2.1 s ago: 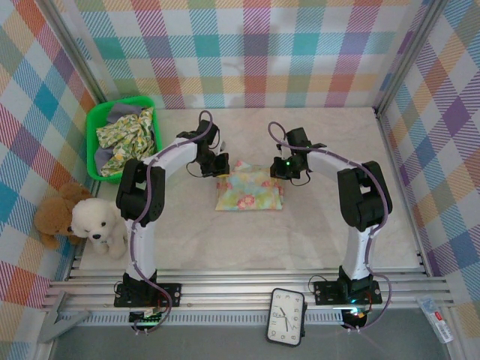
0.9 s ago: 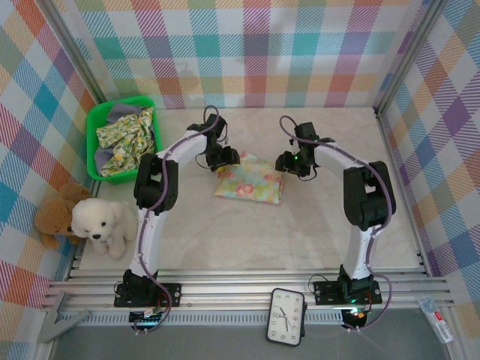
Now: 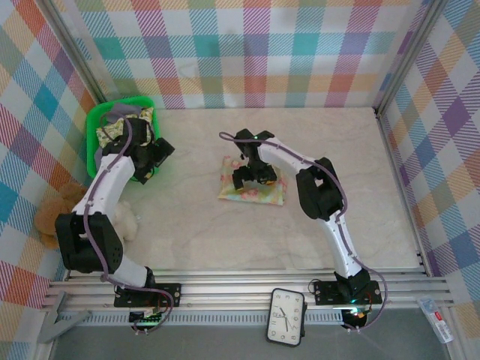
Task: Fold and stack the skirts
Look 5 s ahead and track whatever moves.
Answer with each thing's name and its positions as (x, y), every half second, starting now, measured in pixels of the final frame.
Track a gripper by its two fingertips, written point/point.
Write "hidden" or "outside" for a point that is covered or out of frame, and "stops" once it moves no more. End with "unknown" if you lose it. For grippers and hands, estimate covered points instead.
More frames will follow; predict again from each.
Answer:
pastel floral skirt: (253, 182) (307, 178) (327, 163) (336, 154) stops
lemon print skirt: (129, 140) (129, 140) (129, 140) (130, 142) (131, 142) (150, 143) (182, 144) (215, 145) (224, 164) (234, 182) (235, 188)
robot's left gripper: (150, 173)/(168, 152) (141, 170)/(159, 149) (138, 173)/(156, 151) (128, 167)/(148, 146) (129, 151)/(149, 140) (140, 138)/(142, 137) (137, 105)/(137, 104) (207, 113)/(207, 112) (222, 181)/(241, 171) (177, 191)/(198, 174) (177, 181)/(201, 167)
robot's right gripper: (243, 187)/(266, 182) (296, 184)/(320, 180) (327, 169)/(348, 162) (329, 160)/(348, 149) (333, 129)/(360, 128) (320, 142)/(342, 151) (316, 142)/(333, 152) (307, 140)/(322, 147) (284, 157)/(299, 161) (246, 189)/(265, 188) (240, 201)/(257, 195)

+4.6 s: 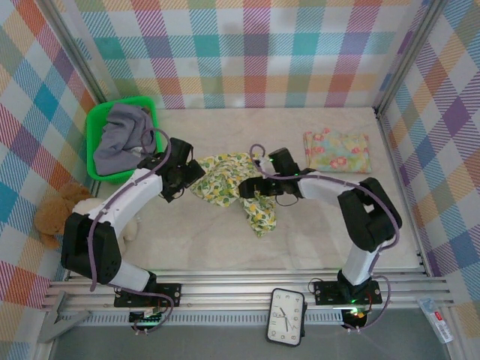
lemon print skirt: (235, 186) (235, 188) (235, 190) (237, 190) (246, 182) (255, 173) (255, 176) (251, 184) stops
robot's left gripper: (175, 192)/(197, 175) (178, 180)/(201, 166) (172, 181)/(196, 168) (172, 182)/(196, 168) (175, 180)/(198, 167) (185, 148)/(209, 146) (185, 159)/(209, 152) (201, 172)/(212, 162) (206, 170)/(213, 161) (210, 165)/(215, 159) (214, 159)/(214, 159)
robot's right gripper: (240, 192)/(258, 189) (246, 187)/(265, 183) (264, 172)/(279, 164) (269, 173)/(278, 164) (273, 171)/(273, 170) (279, 133)/(279, 132) (270, 206)/(270, 205) (267, 210)/(267, 209) (267, 209)/(267, 208) (266, 206)/(266, 206) (266, 202)/(266, 201)

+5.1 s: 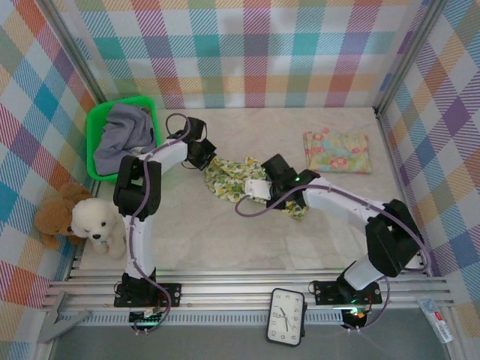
lemon print skirt: (253, 184) (247, 146) (223, 119) (239, 137) (230, 123) (233, 111) (231, 177) (231, 182) (230, 187) (233, 185) (247, 171)
robot's left gripper: (212, 158)/(212, 158) (192, 90)/(193, 90) (178, 69)/(179, 69) (171, 76)/(171, 76) (182, 62)/(182, 62) (187, 96)/(188, 96) (168, 201)/(188, 186) (188, 185)/(207, 168) (191, 203)/(209, 184) (190, 214)/(207, 194) (210, 198)/(227, 180)
robot's right gripper: (267, 194)/(267, 194) (288, 125)/(288, 125) (289, 103)/(289, 102) (291, 104)/(292, 103) (287, 79)/(288, 79) (288, 116)/(288, 115) (279, 213)/(283, 189) (263, 158)/(288, 153) (248, 156)/(267, 168) (253, 156)/(269, 172) (264, 140)/(278, 157)

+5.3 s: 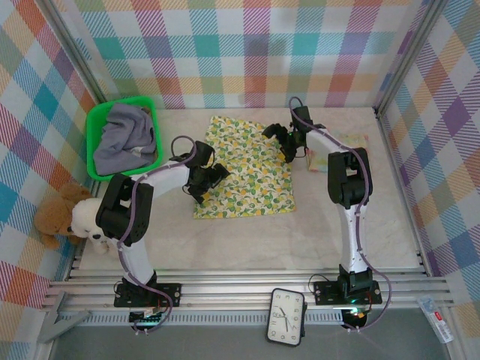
robot's left gripper: (208, 196)/(226, 179) (202, 190)/(221, 172) (179, 202)/(196, 181) (177, 202)/(193, 180) (177, 203)/(193, 182) (177, 203)/(194, 182) (181, 207)/(197, 186) (182, 217)/(199, 197) (192, 217)/(200, 207) (190, 218)/(199, 209) (193, 219)/(200, 211)
robot's right gripper: (264, 138)/(278, 155) (274, 144)/(290, 160) (290, 189)/(302, 202) (292, 202)/(298, 209) (290, 206)/(296, 212) (286, 201)/(292, 207) (284, 201)/(288, 206) (285, 207)/(286, 208) stops

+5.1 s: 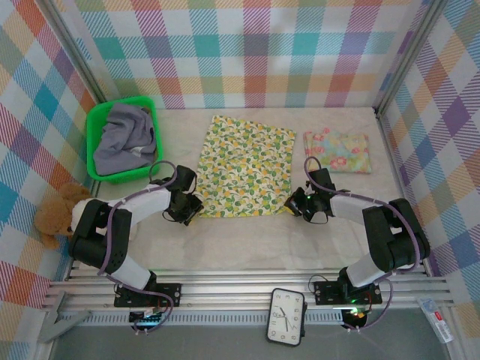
lemon print skirt: (245, 169) (242, 169) (244, 169) (247, 150) (245, 145) (245, 144) (245, 143) (245, 158) (243, 175) (241, 170) (240, 169)
robot's left gripper: (193, 219)/(199, 212) (194, 218)/(194, 218) (193, 217)/(193, 217) (188, 152)/(188, 151) (199, 110)/(199, 110) (205, 100)/(205, 100) (210, 130)/(210, 130) (198, 176)/(198, 176) (190, 169)/(190, 169) (198, 134)/(198, 133) (196, 133)/(215, 122)
robot's right gripper: (284, 207)/(285, 207) (284, 207)/(285, 207) (285, 207)/(285, 207) (288, 172)/(289, 172) (290, 146)/(290, 146) (291, 139)/(291, 140) (284, 149)/(284, 149) (283, 172)/(284, 172) (287, 176)/(287, 176) (287, 167)/(288, 169) (284, 150)/(290, 160)

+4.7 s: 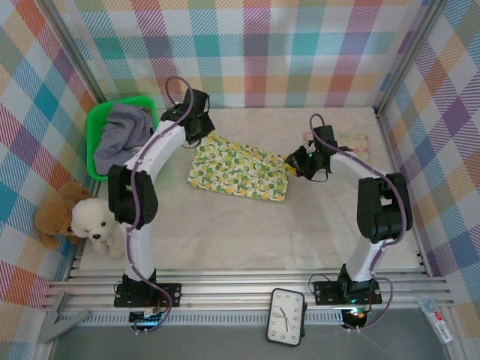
lemon print skirt: (241, 169) (240, 169) (243, 173) (250, 179) (250, 178) stops
robot's left gripper: (202, 130)/(202, 130) (199, 138)/(219, 127) (212, 160)/(231, 150) (219, 180)/(238, 167) (230, 158)/(247, 145) (228, 157)/(245, 144) (237, 151)/(252, 136) (222, 153)/(237, 139) (226, 167)/(243, 152) (217, 184)/(235, 169) (212, 181)/(231, 168)
robot's right gripper: (286, 164)/(289, 168) (277, 144)/(289, 162) (262, 156)/(276, 172) (266, 165)/(283, 177) (252, 149)/(266, 163) (266, 145)/(279, 161) (267, 145)/(279, 162) (270, 150)/(283, 167) (252, 154)/(266, 170) (262, 169)/(278, 184) (279, 175)/(296, 191)

